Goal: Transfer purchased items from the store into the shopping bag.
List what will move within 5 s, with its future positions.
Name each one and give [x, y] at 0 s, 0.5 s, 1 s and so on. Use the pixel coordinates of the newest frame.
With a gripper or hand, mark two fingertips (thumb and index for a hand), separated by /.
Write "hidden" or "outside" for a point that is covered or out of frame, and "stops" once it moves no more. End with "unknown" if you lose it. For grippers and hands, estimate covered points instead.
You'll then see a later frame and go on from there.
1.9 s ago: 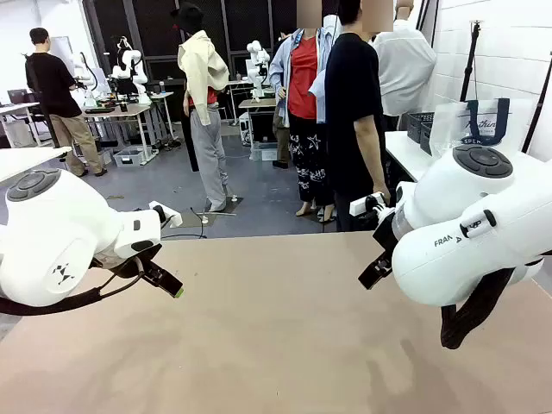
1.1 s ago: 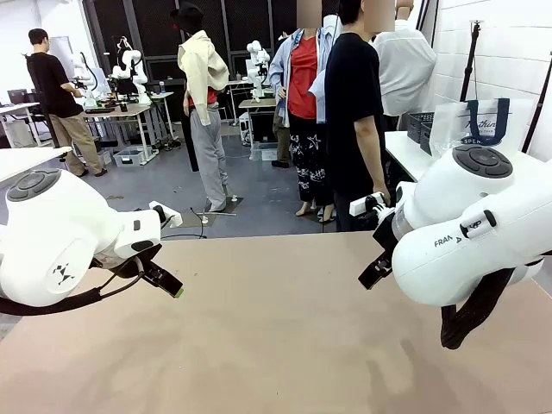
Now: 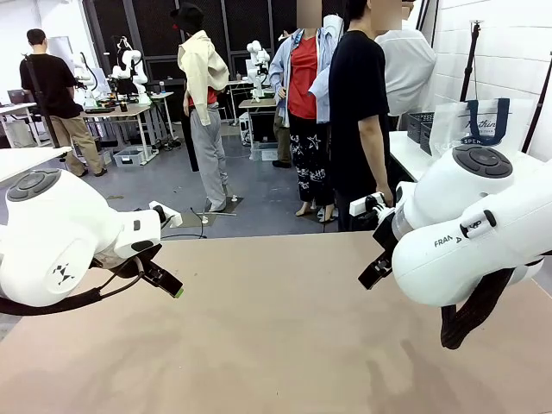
translucent shopping bag with navy handles: [480, 135] [480, 135] [480, 135] [480, 135] [480, 135] [477, 132] [467, 125] [457, 119] [411, 119] [348, 144] [298, 199]
hand on the left: [392, 201]/[388, 209] [398, 184]/[391, 193] [405, 162]/[398, 173] [430, 154]/[424, 161] [442, 153]/[439, 161] [443, 149]/[442, 158] [435, 144]/[436, 155] [428, 140]/[430, 151] [378, 139]/[378, 149] [315, 152]/[310, 159] [282, 187]/[286, 200]
hand on the right: outside outside [432, 103]/[436, 110] [459, 104]/[466, 112] [465, 104]/[472, 112] [465, 104]/[472, 112] outside outside outside [360, 192]/[367, 202] [334, 231]/[327, 245]
robot's left gripper: [179, 295]/[151, 278] [179, 295]/[151, 278] [179, 295]/[151, 278] [179, 295]/[151, 278] [179, 295]/[151, 278] [179, 295]/[151, 278] [179, 295]/[151, 278] [179, 295]/[151, 278] [179, 295]/[151, 278] [179, 295]/[152, 279] [192, 296]/[169, 278]
robot's right gripper: [393, 266]/[364, 286] [393, 266]/[364, 286] [393, 266]/[364, 286] [393, 266]/[364, 286] [393, 266]/[364, 286] [393, 266]/[364, 286] [393, 266]/[364, 286] [393, 266]/[364, 286] [393, 266]/[364, 286] [392, 266]/[363, 287] [363, 274]/[334, 295]

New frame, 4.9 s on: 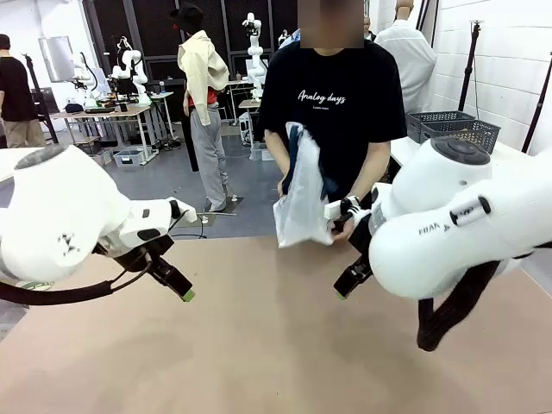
translucent shopping bag with navy handles: [303, 191] [281, 231] [265, 257] [261, 261] stops
hand on the left: [285, 185]/[290, 198] [270, 194]/[273, 209] [253, 201]/[257, 217] [244, 203]/[251, 218] [246, 200]/[254, 215] [269, 195]/[282, 204] [258, 197]/[254, 212] outside outside [305, 239]/[298, 249] [341, 232]/[333, 241]
hand on the right: [337, 226]/[330, 239] [321, 249]/[313, 267] [303, 242]/[302, 268] [306, 251]/[296, 274] [309, 246]/[302, 273] [337, 227]/[336, 260] [367, 212]/[373, 218] [368, 220]/[373, 225] [360, 187]/[365, 192] [352, 154]/[358, 160] [382, 138]/[385, 146]
robot's left gripper: [188, 299]/[163, 281] [187, 260]/[164, 247] [187, 224]/[164, 219] [187, 223]/[164, 218] [193, 180]/[165, 190] [207, 169]/[177, 182] [218, 169]/[186, 185] [242, 167]/[208, 187] [243, 174]/[209, 194] [246, 187]/[212, 207] [249, 196]/[215, 215]
robot's right gripper: [370, 274]/[341, 295] [361, 255]/[331, 271] [369, 217]/[335, 225] [369, 215]/[334, 223] [340, 197]/[298, 194] [326, 174]/[285, 170] [319, 181]/[277, 175] [298, 187]/[257, 178] [286, 188]/[246, 177] [286, 195]/[247, 184] [294, 197]/[255, 187]

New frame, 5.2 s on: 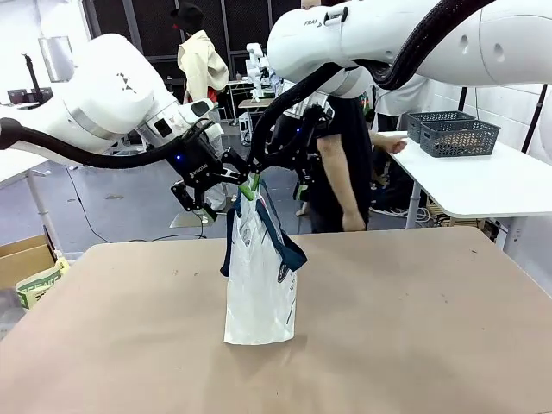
translucent shopping bag with navy handles: [260, 264] [260, 264] [259, 262] [260, 258] [266, 250] [269, 248] stops
dark gray plastic basket: [459, 138] [459, 138] [460, 138] [463, 136] [474, 124] [486, 122] [474, 145] [460, 194] [447, 244] [441, 262] [438, 271]
brown notebook: [461, 141] [461, 141] [462, 141] [465, 138] [475, 128] [488, 127] [480, 150] [468, 199] [456, 248] [451, 267] [447, 275]
black scissors: hidden hidden hidden hidden hidden hidden hidden hidden [413, 254] [409, 263] [405, 272]
small clear box of colorful clips: hidden hidden hidden hidden hidden hidden hidden hidden [412, 285] [409, 295] [406, 304]
hand on the left: [365, 227]/[357, 235] [384, 220]/[375, 228] [386, 219]/[376, 227] [383, 218]/[373, 227] [377, 218]/[367, 226] [356, 219]/[348, 227] outside outside outside outside [420, 239]/[401, 262]
hand on the right: [405, 136]/[405, 145] [426, 128]/[422, 143] [430, 125]/[427, 143] [431, 122]/[431, 141] [436, 112]/[436, 132] [446, 109]/[442, 127] [430, 120]/[421, 137] [423, 153]/[418, 170] [415, 187]/[415, 203] [415, 187]/[423, 203] [418, 192]/[436, 208]
robot's left gripper: [251, 200]/[218, 219] [248, 207]/[222, 220] [241, 213]/[231, 218] [231, 216]/[231, 217] [212, 226]/[212, 226] [198, 229]/[198, 229] [186, 226]/[186, 226] [220, 220]/[220, 220] [221, 222]/[221, 222] [220, 223]/[220, 223] [217, 226]/[216, 226]
robot's right gripper: [293, 200]/[254, 190] [279, 209]/[250, 202] [269, 210]/[261, 208] [282, 210]/[282, 210] [324, 211]/[324, 211] [342, 214]/[342, 214] [347, 212]/[346, 212] [332, 212]/[332, 212] [332, 212]/[332, 212] [330, 211]/[330, 211] [329, 208]/[329, 208]

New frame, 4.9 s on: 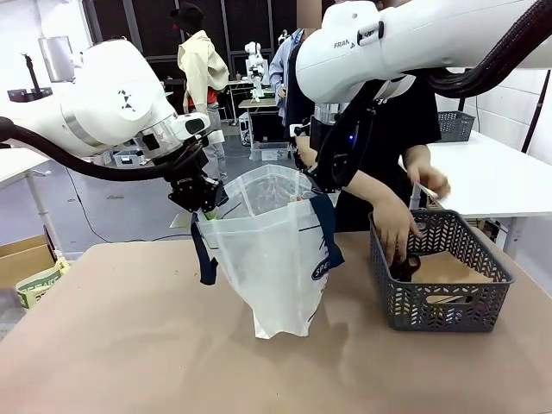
brown notebook: [448, 275] [445, 276] [442, 256] [438, 207] [335, 156] [273, 150] [274, 211] [275, 272] [278, 280] [278, 280] [279, 286]
black scissors: [405, 272] [403, 272] [402, 273] hidden hidden [233, 100] [233, 104] [233, 107] [257, 126] hidden hidden
hand on the left: [422, 236]/[402, 261] [414, 250]/[398, 267] [388, 232]/[379, 244] [336, 169]/[337, 179] [275, 122]/[277, 138] [237, 94]/[240, 114] [233, 93]/[237, 114] [229, 92]/[235, 114] [257, 128]/[264, 126] [257, 227]/[267, 235] [312, 114]/[317, 122]
hand on the right: [416, 180]/[433, 197] [428, 241]/[448, 253] [438, 246]/[455, 258] [447, 169]/[452, 186] [351, 126]/[349, 147] [287, 119]/[280, 139] [273, 168]/[264, 179] [258, 216]/[247, 219] [296, 159]/[300, 169] [366, 159]/[359, 173] [405, 239]/[428, 255]

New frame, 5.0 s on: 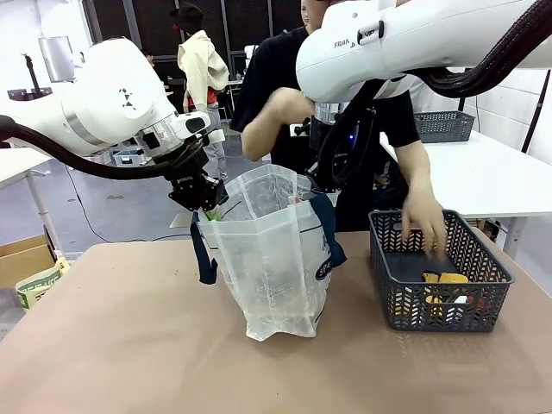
yellow utility knife: [433, 292] hidden [443, 271] [438, 201] [307, 112] [259, 116] [266, 204] [265, 283] [263, 295] stops
glue stick with blue cap: [456, 308] [451, 305] [447, 285] [435, 207] [304, 110] [254, 123] [266, 209] hidden hidden hidden hidden
small clear box of colorful clips: [406, 304] [406, 304] [408, 299] [384, 224] [282, 139] [238, 112] [249, 129] [257, 174] [261, 305] stops
yellow tape measure: [453, 281] hidden hidden [442, 264] [442, 264] [442, 264] [442, 264] [442, 264] [442, 264] [435, 239] [425, 198]
hand on the left: [312, 114]/[317, 122] [389, 240]/[385, 248] [420, 289]/[410, 296] [384, 205]/[388, 221] [285, 125]/[288, 138] [232, 103]/[242, 115] [243, 113]/[263, 120] [269, 134]/[282, 133] [316, 114]/[323, 123] [393, 214]/[397, 218] [417, 254]/[414, 263]
hand on the right: [405, 239]/[428, 255] [427, 274]/[443, 284] [433, 278]/[453, 284] [418, 207]/[436, 216] [304, 121]/[309, 131] [254, 126]/[249, 132] [253, 200]/[279, 209] [290, 164]/[300, 172] [386, 186]/[401, 202] [419, 225]/[436, 242] [410, 189]/[428, 203]

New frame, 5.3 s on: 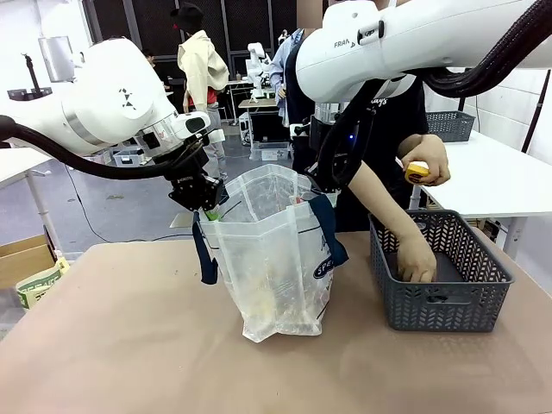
yellow tape measure: [418, 173] hidden hidden [267, 175] [268, 201] hidden hidden hidden hidden hidden hidden
white marker with black cap: hidden hidden hidden [249, 141] [254, 187] [258, 212] hidden hidden hidden hidden hidden
black pen: [430, 289] hidden hidden [249, 144] [256, 187] [263, 208] hidden hidden hidden hidden hidden
hand on the left: [432, 279]/[424, 291] [359, 210]/[362, 221] [287, 154]/[296, 159] [250, 144]/[251, 151] [260, 179]/[246, 200] [271, 179]/[261, 194] [284, 132]/[289, 136] outside outside outside outside
hand on the right: [405, 166]/[423, 180] [360, 152]/[369, 165] [302, 148]/[309, 157] [259, 173]/[270, 178] [262, 176]/[272, 182] [291, 157]/[298, 164] [353, 192]/[361, 200] [382, 210]/[389, 218] [401, 221]/[406, 229] [391, 216]/[402, 228] [377, 209]/[396, 227]

